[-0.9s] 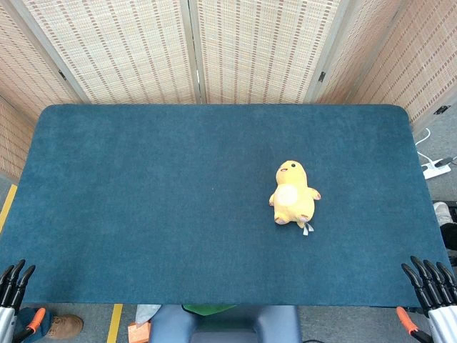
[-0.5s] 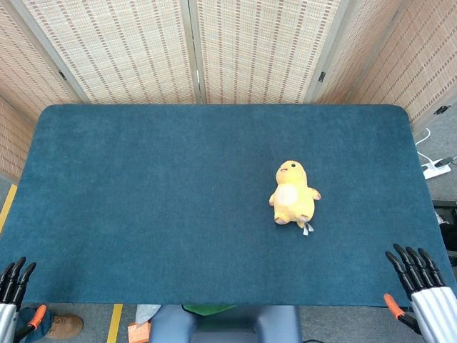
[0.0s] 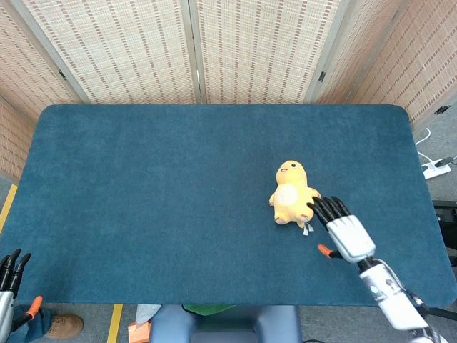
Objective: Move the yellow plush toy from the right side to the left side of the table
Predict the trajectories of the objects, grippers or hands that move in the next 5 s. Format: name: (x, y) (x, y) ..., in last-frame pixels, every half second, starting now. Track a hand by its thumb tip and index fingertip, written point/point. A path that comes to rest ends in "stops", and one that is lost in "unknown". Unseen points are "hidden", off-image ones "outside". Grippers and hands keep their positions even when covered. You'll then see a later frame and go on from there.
yellow plush toy: (293, 194) (293, 194) (271, 199) (217, 221) (187, 239) (191, 240) (191, 240) (191, 240) (189, 241) (182, 243) (140, 233)
left robot hand: (40, 297)/(30, 254) (37, 292)/(27, 249) (38, 292)/(28, 249) (37, 294)/(26, 250) (34, 295)/(22, 251) (39, 295)/(28, 251) (78, 296)/(74, 254) (163, 294)/(176, 256) (191, 279)/(210, 244) (182, 276)/(199, 245) (138, 267)/(155, 237)
right robot hand: (319, 246)/(307, 204) (298, 227)/(285, 187) (279, 229)/(263, 195) (228, 248)/(209, 220) (194, 264)/(173, 239) (215, 268)/(188, 234) (294, 272)/(277, 230) (386, 301)/(389, 253) (408, 310)/(419, 261) (408, 312)/(419, 263) (398, 316)/(405, 266)

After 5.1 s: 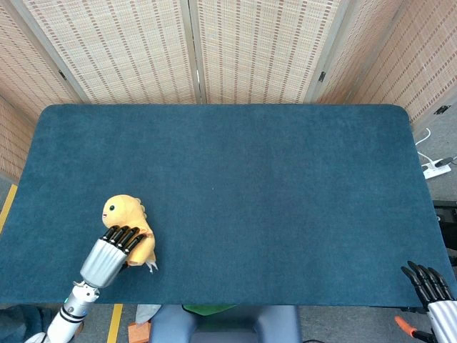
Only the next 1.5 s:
yellow plush toy: (130, 231) (95, 239) (109, 232) (113, 229)
left robot hand: (127, 264)/(145, 235) (92, 269)/(109, 240) (100, 265)/(109, 231) (82, 273)/(83, 236)
right robot hand: (396, 317)/(401, 267) (376, 317)/(378, 267) (373, 323)/(374, 273) (376, 322)/(379, 274)

